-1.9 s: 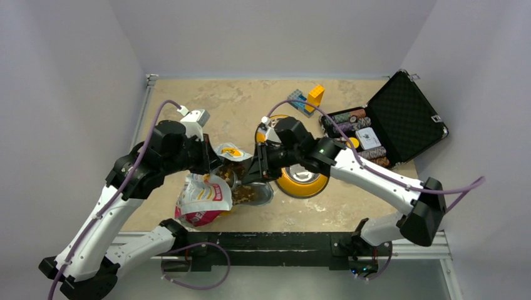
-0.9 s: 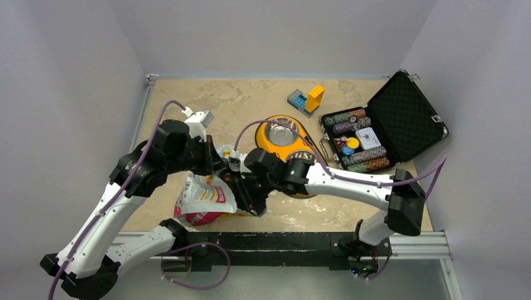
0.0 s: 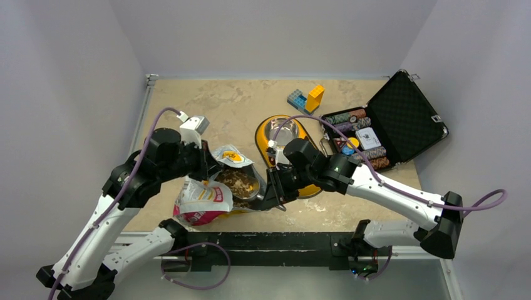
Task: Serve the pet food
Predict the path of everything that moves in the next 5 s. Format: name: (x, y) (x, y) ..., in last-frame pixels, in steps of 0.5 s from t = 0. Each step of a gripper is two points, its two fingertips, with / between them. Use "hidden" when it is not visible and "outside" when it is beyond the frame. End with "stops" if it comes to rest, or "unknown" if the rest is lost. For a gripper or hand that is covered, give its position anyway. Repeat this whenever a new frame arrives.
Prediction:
metal scoop: (246, 186) (250, 185) (248, 186) (247, 186) (244, 184) (250, 183) (256, 182) (267, 176) (288, 165) (306, 157) (309, 166)
robot's left gripper: (223, 167)/(223, 167) (221, 162)/(221, 162) (219, 161)/(219, 161) (216, 161)/(216, 161) (216, 160)/(216, 160) (215, 158)/(215, 158) (209, 158)/(209, 158) (209, 155)/(209, 155) (204, 153)/(204, 153) stops
robot's right gripper: (262, 207)/(266, 206) (269, 205)/(272, 203) (264, 205)/(267, 203) (262, 206)/(265, 203) (259, 205)/(262, 202) (266, 206)/(269, 204) (271, 206)/(274, 203) (280, 204)/(283, 202) (299, 186)/(302, 185) (307, 185)/(311, 186) (314, 196)/(318, 196)

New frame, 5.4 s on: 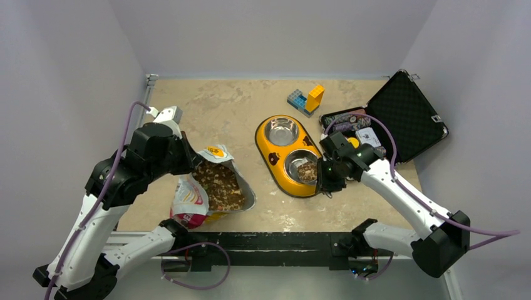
pet food bag: (211, 187) (211, 187) (217, 183) (221, 181) stops
robot's left gripper: (201, 158)/(201, 158) (203, 158)/(203, 158) (207, 145)/(207, 145) stops
robot's right gripper: (318, 192)/(322, 192) (322, 187)/(327, 187) (319, 185)/(323, 184) (321, 184)/(326, 182) (320, 186)/(325, 183) (322, 187)/(326, 185) (322, 187)/(327, 185) (322, 186)/(327, 184) (323, 183)/(328, 181) stops

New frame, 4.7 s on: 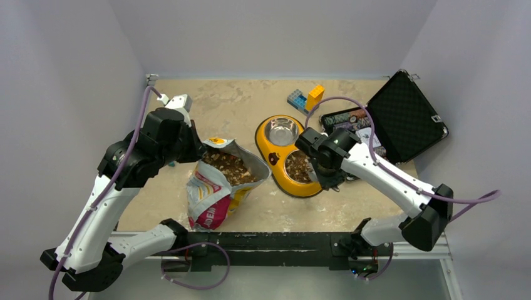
pet food bag: (222, 181) (222, 181) (223, 182) (228, 184) (229, 184) (230, 185) (231, 186) (233, 186) (232, 186) (223, 185) (222, 185)
metal scoop: (318, 172) (317, 172) (318, 173) (317, 163) (288, 176) (265, 177) (263, 177) hidden hidden (243, 172) (244, 176)
robot's left gripper: (206, 148)/(206, 148) (206, 148)/(206, 148) (208, 149)/(208, 149) (227, 153)/(227, 153) (233, 156)/(233, 156) (237, 158)/(237, 158) (239, 157)/(239, 157) (242, 157)/(242, 157) (238, 155)/(238, 155) (217, 155)/(217, 155) (212, 156)/(212, 156)
robot's right gripper: (329, 187)/(333, 186) (329, 188)/(334, 186) (332, 190)/(337, 188) (332, 179)/(337, 178) (309, 201)/(312, 198) (280, 190)/(284, 187) (288, 190)/(292, 187) (263, 190)/(267, 187) (254, 186)/(257, 183) (267, 189)/(270, 186) (264, 192)/(267, 190)

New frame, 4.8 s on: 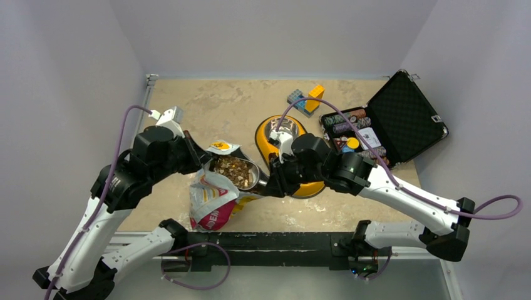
metal scoop: (244, 176) (244, 176) (249, 174) (252, 174) (257, 173) (261, 171) (263, 173) (267, 170) (274, 157) (281, 144) (284, 132)
robot's left gripper: (212, 156)/(212, 156) (211, 156)/(211, 156) (210, 156)/(210, 156) (212, 155)/(212, 155) (214, 155)/(214, 155) (215, 155)/(215, 155) (215, 155)/(215, 155) (212, 154)/(212, 154) (212, 154)/(212, 154) (209, 153)/(209, 153) (200, 155)/(200, 155)
robot's right gripper: (265, 192)/(268, 189) (263, 193)/(266, 191) (271, 191)/(274, 190) (268, 192)/(272, 190) (279, 190)/(282, 189) (280, 189)/(283, 188) (284, 191)/(286, 190) (287, 196)/(290, 194) (290, 194)/(293, 192) (296, 175)/(299, 174) (295, 151)/(299, 151)

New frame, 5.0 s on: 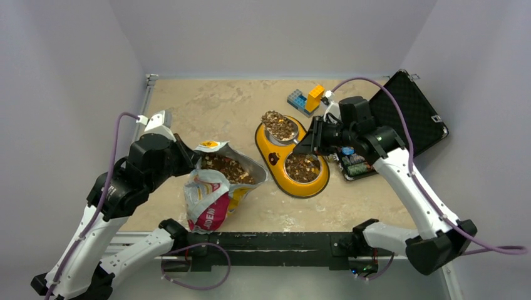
robot's right gripper: (295, 150)/(298, 151) (299, 149)/(302, 150) (304, 149)/(308, 149) (302, 147)/(306, 147) (301, 147)/(305, 145) (300, 149)/(304, 146) (301, 147)/(304, 145) (300, 147)/(304, 144) (305, 151)/(309, 149) (304, 153)/(308, 150) (308, 155)/(312, 152)

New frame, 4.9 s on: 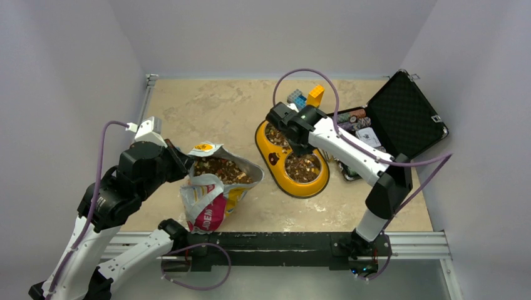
metal scoop: hidden (294, 132) (278, 162) (259, 168) (260, 179) (264, 186) (267, 193) (270, 199) stops
robot's left gripper: (194, 159)/(194, 159) (193, 159)/(193, 159) (189, 161)/(189, 161) (186, 162)/(186, 162) (184, 163)/(184, 163) (184, 163)/(184, 163) (186, 163)/(186, 163) (187, 163)/(187, 163) stops
robot's right gripper: (307, 152)/(311, 149) (306, 146)/(311, 144) (289, 180)/(293, 179) (266, 187)/(271, 186) (266, 195)/(270, 194) (270, 201)/(274, 200) (268, 195)/(279, 192) (257, 174)/(268, 173) (247, 175)/(261, 173) (254, 180)/(268, 176) (241, 173)/(256, 169)

